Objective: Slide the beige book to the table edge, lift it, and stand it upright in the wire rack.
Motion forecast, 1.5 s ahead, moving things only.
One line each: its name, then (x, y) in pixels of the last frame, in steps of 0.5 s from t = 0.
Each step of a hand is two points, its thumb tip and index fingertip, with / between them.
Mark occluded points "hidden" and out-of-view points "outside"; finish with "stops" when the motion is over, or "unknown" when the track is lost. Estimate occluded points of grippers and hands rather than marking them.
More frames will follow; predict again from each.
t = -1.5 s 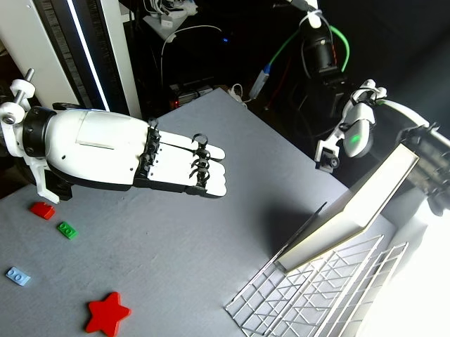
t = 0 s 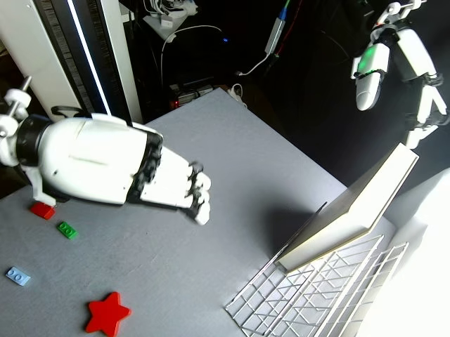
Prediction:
left robot hand: (162, 144)/(209, 184) (152, 160)/(180, 190) (149, 168)/(169, 192) (150, 168)/(171, 191)
right robot hand: (364, 107)/(410, 146) (325, 100)/(346, 115) (284, 92)/(296, 98) (269, 88)/(281, 96)

